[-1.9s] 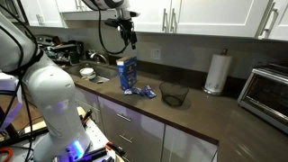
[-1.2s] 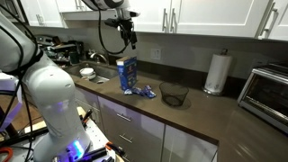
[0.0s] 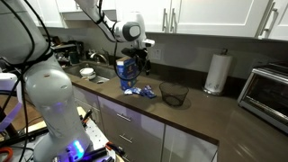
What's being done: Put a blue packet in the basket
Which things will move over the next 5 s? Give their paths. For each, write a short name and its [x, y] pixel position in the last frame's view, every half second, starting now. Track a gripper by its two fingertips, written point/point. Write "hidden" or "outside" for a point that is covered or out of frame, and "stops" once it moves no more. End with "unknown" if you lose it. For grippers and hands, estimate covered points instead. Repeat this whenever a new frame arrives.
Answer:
small blue and white packet: [137, 91] [137, 91] [137, 91] [137, 91] [137, 91] [140, 91] [142, 91] stops
gripper: [147, 75]/[141, 71] [147, 78]/[140, 74] [146, 83]/[139, 78] [141, 91]/[135, 86] [143, 96]/[136, 92] [146, 95]/[141, 92] [144, 93]/[143, 93] [141, 90]/[141, 90] [145, 82]/[143, 81] [150, 85]/[144, 83] [145, 89]/[137, 86]

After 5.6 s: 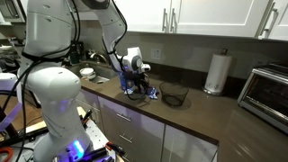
small blue and white packet: [143, 91] [142, 88] [140, 86] [139, 84] [138, 89] [138, 95] [138, 98] [138, 98] [139, 98] [138, 97] [137, 93]
gripper: [146, 92]/[140, 91] [144, 91]/[143, 91] [141, 90]/[141, 90] [141, 83]/[141, 83] [149, 76]/[148, 76] [142, 81]/[138, 79] [134, 88]/[128, 84] [135, 96]/[128, 92] [142, 100]/[134, 97] [142, 100]/[138, 98] [141, 97]/[140, 97]

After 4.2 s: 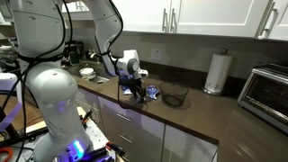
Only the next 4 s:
small blue and white packet: [139, 99] [137, 95] [136, 92] [138, 83] [150, 81] [163, 81] [169, 87] [170, 98] [170, 100]
gripper: [142, 101]/[136, 98] [142, 99]/[139, 98] [138, 95]/[137, 95] [138, 85]/[137, 84] [148, 80]/[147, 80] [163, 83]/[162, 82] [170, 87]/[168, 87] [171, 84]/[165, 84] [157, 79]/[149, 76]

